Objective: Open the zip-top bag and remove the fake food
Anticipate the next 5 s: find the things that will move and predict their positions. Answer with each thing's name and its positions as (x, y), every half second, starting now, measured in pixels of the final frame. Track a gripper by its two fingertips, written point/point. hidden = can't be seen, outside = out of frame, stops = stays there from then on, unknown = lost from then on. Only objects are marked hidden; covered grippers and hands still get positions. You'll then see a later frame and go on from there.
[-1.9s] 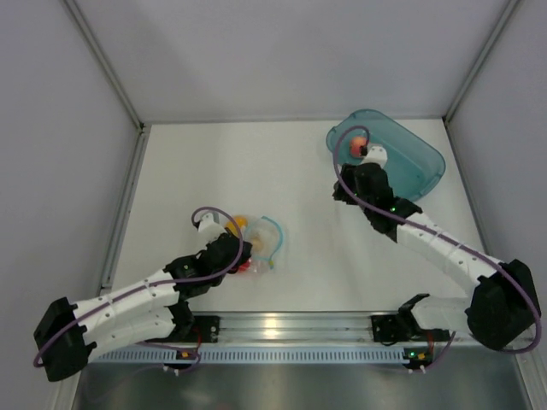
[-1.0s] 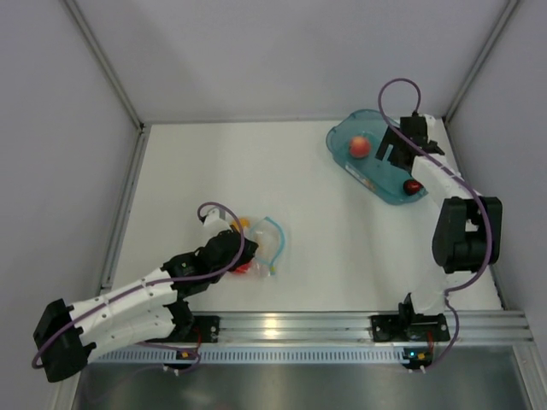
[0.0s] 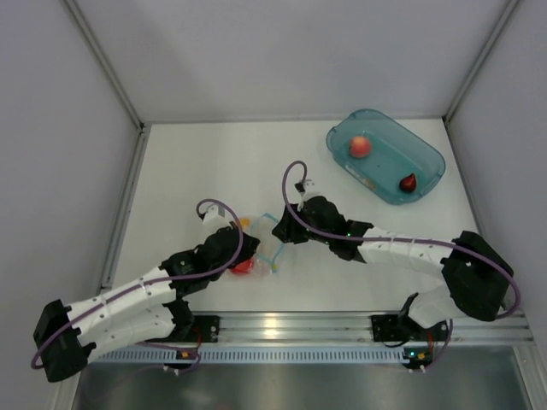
clear zip-top bag: (258, 245) (256, 247) (246, 250) (243, 251) (245, 248) (254, 247) (274, 247) (276, 247) (271, 247) (268, 247) (263, 246)
small beige food piece: (261, 268) (262, 267) (246, 273) (244, 274) (247, 269) (246, 267) hidden hidden hidden (270, 267) (266, 268)
yellow-green mango: (242, 229) (244, 228) (231, 229) (230, 229) (234, 227) (248, 226) (276, 231) (279, 236) (273, 230) (259, 225) (252, 225)
red tomato: (242, 264) (244, 264) (230, 265) (228, 265) (231, 261) (242, 261) (266, 261) (270, 262) (263, 260) (253, 259) (248, 259)
robot's left gripper: (257, 241)/(257, 241) (256, 239)/(256, 239) (249, 246)/(249, 246) (249, 247)/(249, 247) (251, 241)/(251, 241) (260, 238)/(260, 238) (281, 232)/(281, 232) (270, 242)/(270, 242) stops
robot's right gripper: (273, 231)/(281, 230) (252, 240)/(261, 239) (245, 247)/(260, 245) (242, 253)/(252, 251) (243, 248)/(259, 246) (256, 240)/(273, 240) (292, 224)/(310, 222) (291, 237)/(306, 232) (276, 243)/(287, 240) (267, 243)/(279, 240) (262, 240)/(271, 241)

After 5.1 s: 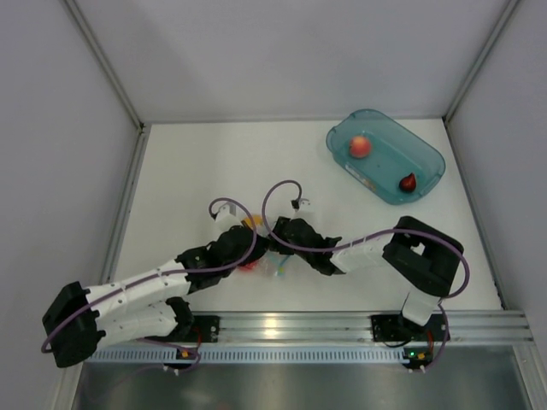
clear zip-top bag: (262, 246) (290, 239) (300, 251) (309, 262) (318, 268) (324, 267) (323, 267) (322, 272) (322, 274) (322, 273) (318, 268)
small beige food piece: (265, 267) hidden hidden hidden (332, 268) (338, 272) (334, 272) (331, 279) (330, 284) hidden hidden
yellow-green mango: (253, 225) (292, 225) (302, 235) (308, 242) hidden (326, 255) (323, 252) hidden hidden hidden hidden
red tomato: (248, 259) (288, 255) (301, 265) (311, 275) (316, 282) (320, 282) (315, 281) (311, 287) (309, 288) (309, 289) (308, 284)
robot's left gripper: (270, 242)/(270, 242) (281, 224)/(281, 224) (279, 239)/(279, 239) (282, 246)/(282, 246) (293, 245)/(293, 245) (304, 242)/(304, 242) (299, 240)/(299, 240) stops
robot's right gripper: (266, 239)/(275, 240) (305, 218)/(316, 218) (311, 225)/(321, 222) (307, 245)/(321, 240) (314, 252)/(330, 247) (329, 256)/(344, 252) (320, 259)/(334, 255) (321, 274)/(335, 267) (323, 280)/(336, 272) (323, 277)/(333, 272) (310, 259)/(320, 254)

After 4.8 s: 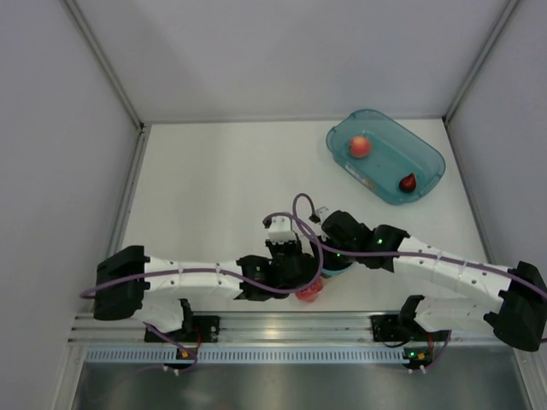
clear zip-top bag: (321, 272) (315, 263) (305, 250) (274, 229) (269, 231) (272, 233) (274, 236) (271, 236) (264, 238) (267, 238) (279, 236)
yellow-green mango: hidden hidden (300, 243) (267, 222) (263, 222) (267, 226) (271, 229) (268, 227) (264, 226) (265, 225) (274, 223)
red tomato: (309, 289) (307, 279) (294, 274) (258, 253) (252, 254) (255, 256) (257, 259) (256, 257) (253, 257) (263, 255) (284, 249)
robot's left gripper: (298, 241)/(298, 241) (297, 239)/(297, 239) (285, 233)/(285, 233) (252, 219)/(252, 219) (251, 220)/(251, 220) (257, 223)/(257, 223) (258, 221)/(258, 221) (258, 221)/(258, 221) (252, 221)/(252, 221) (253, 227)/(253, 227) (261, 229)/(261, 229)
robot's right gripper: (318, 271)/(327, 265) (303, 252)/(313, 247) (311, 234)/(323, 229) (375, 175)/(389, 177) (386, 163)/(408, 167) (365, 160)/(390, 167) (307, 193)/(320, 194) (268, 225)/(279, 226) (257, 227)/(270, 229) (282, 214)/(296, 214) (298, 205)/(311, 200)

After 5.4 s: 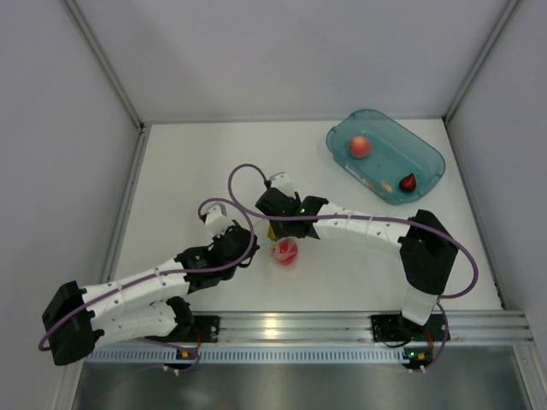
clear zip-top bag: (279, 240) (279, 240) (281, 239) (283, 237) (285, 237) (278, 239) (288, 240) (286, 238) (280, 242) (276, 243) (268, 237)
yellow-green mango: (277, 229) (277, 229) (276, 227) (276, 226) (279, 230) (276, 236) (280, 233) (278, 236) (276, 237) (285, 216) (340, 146)
red tomato: (285, 252) (286, 252) (287, 249) (292, 245) (297, 248) (292, 255) (302, 250) (296, 250) (286, 255) (277, 258) (254, 250)
robot's left gripper: (254, 237)/(254, 237) (254, 236)/(254, 236) (257, 236)/(257, 236) (257, 236)/(257, 236) (254, 227)/(254, 227) (252, 221)/(252, 221) (271, 231)/(271, 231) (265, 229)/(265, 229) (256, 226)/(256, 226) (255, 229)/(255, 229) (248, 223)/(248, 223)
robot's right gripper: (281, 227)/(294, 222) (270, 221)/(284, 218) (270, 221)/(290, 219) (269, 222)/(288, 220) (272, 228)/(291, 222) (264, 236)/(282, 227) (273, 223)/(293, 218) (272, 228)/(291, 222) (266, 253)/(280, 239) (270, 232)/(284, 220) (332, 150)/(353, 152)

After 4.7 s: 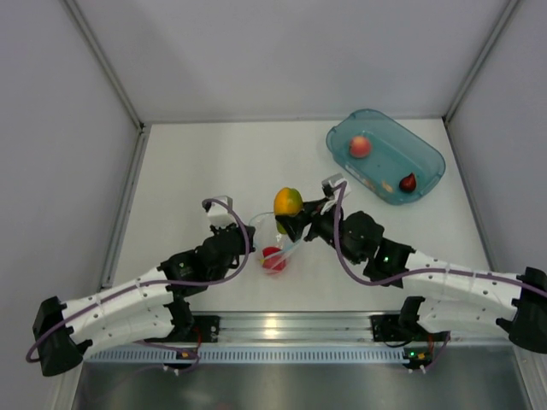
clear zip-top bag: (274, 243) (269, 237) (274, 237) (276, 235) (275, 230) (276, 233) (265, 245) (258, 254) (254, 260) stops
yellow-green mango: (288, 208) (359, 149) (393, 155) (406, 161) (412, 172) stops
red tomato: (273, 259) (256, 250) (261, 251) (263, 250) (263, 246) (268, 249) (263, 260) (256, 265) (252, 268) (257, 266) (262, 269)
robot's left gripper: (252, 228)/(252, 228) (247, 225)/(247, 225) (255, 224)/(255, 224) (257, 222)/(257, 222) (254, 216)/(254, 216) (261, 216)/(261, 216) (253, 226)/(253, 226) (246, 230)/(246, 230) (238, 234)/(238, 234) (232, 243)/(232, 243) (234, 244)/(234, 244)
robot's right gripper: (279, 213)/(296, 203) (365, 142)/(385, 147) (384, 151)/(410, 157) (370, 150)/(392, 158) (314, 177)/(326, 177) (272, 223)/(281, 221) (270, 244)/(281, 243) (252, 252)/(269, 248) (243, 262)/(262, 253) (240, 270)/(261, 257) (248, 277)/(266, 265)

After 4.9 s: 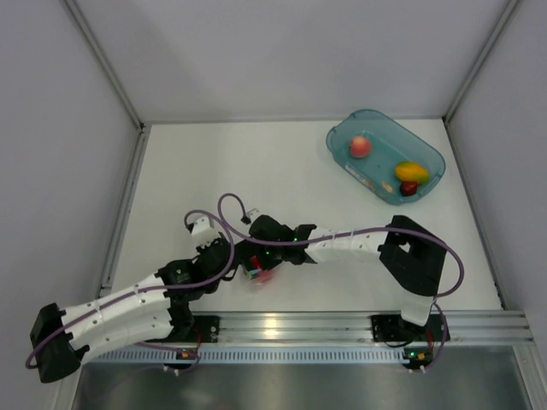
clear zip-top bag: (256, 263) (257, 262) (254, 254) (254, 243) (252, 239) (256, 237) (259, 238) (251, 223) (243, 208) hidden (232, 190)
red tomato: (261, 268) (262, 266) (259, 249) hidden (282, 212) (366, 153) (383, 150) stops
robot's left gripper: (235, 247)/(235, 247) (235, 241)/(235, 241) (235, 232)/(235, 232) (234, 230)/(234, 230) (232, 230)/(232, 230) (237, 228)/(237, 228) (244, 227)/(244, 227) (239, 214)/(239, 214) (215, 189)/(215, 189) (211, 171)/(211, 171) (217, 167)/(242, 165)
robot's right gripper: (245, 274)/(268, 260) (249, 273)/(269, 260) (244, 247)/(265, 233) (246, 242)/(267, 227) (272, 206)/(295, 196) (366, 134)/(391, 137) (376, 149)/(397, 150) (375, 135)/(404, 136) (362, 151)/(390, 157) (364, 172)/(391, 173) (364, 191)/(391, 191)

